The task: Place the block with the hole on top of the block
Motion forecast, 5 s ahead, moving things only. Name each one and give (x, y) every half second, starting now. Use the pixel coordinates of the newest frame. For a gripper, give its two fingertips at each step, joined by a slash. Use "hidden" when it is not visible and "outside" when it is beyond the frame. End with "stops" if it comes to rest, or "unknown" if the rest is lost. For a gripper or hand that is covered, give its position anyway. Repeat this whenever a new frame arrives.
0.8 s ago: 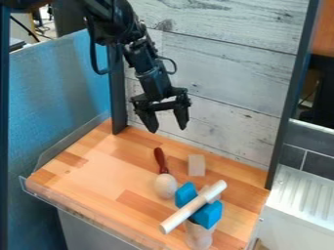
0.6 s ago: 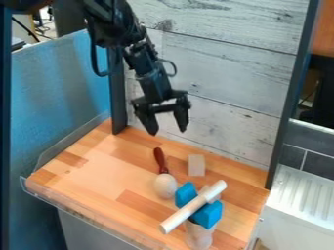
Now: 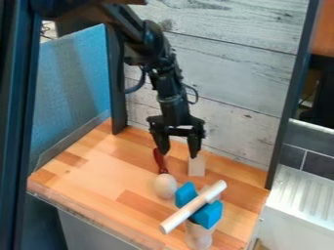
wooden block with hole: (210, 195) (210, 195) (210, 195) (210, 195) (210, 195) (209, 193) (201, 183) (190, 166) (190, 161) (191, 156) (192, 154)
black robot gripper: (164, 154)/(193, 158) (174, 161)/(202, 170) (182, 172)/(208, 183) (189, 182)/(214, 197) (194, 187)/(219, 204) (198, 191)/(219, 204) (192, 184)/(211, 192) (179, 172)/(200, 179) (180, 166)/(200, 171) (181, 159)/(201, 164) (181, 158)/(201, 163)

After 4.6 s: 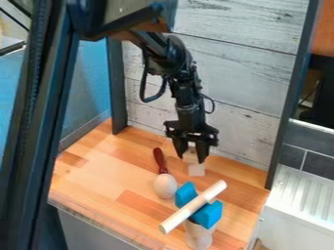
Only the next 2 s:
black robot gripper: (181, 158)/(201, 163) (181, 158)/(201, 163) (181, 158)/(200, 163) (177, 154)/(199, 159) (171, 148)/(197, 152)

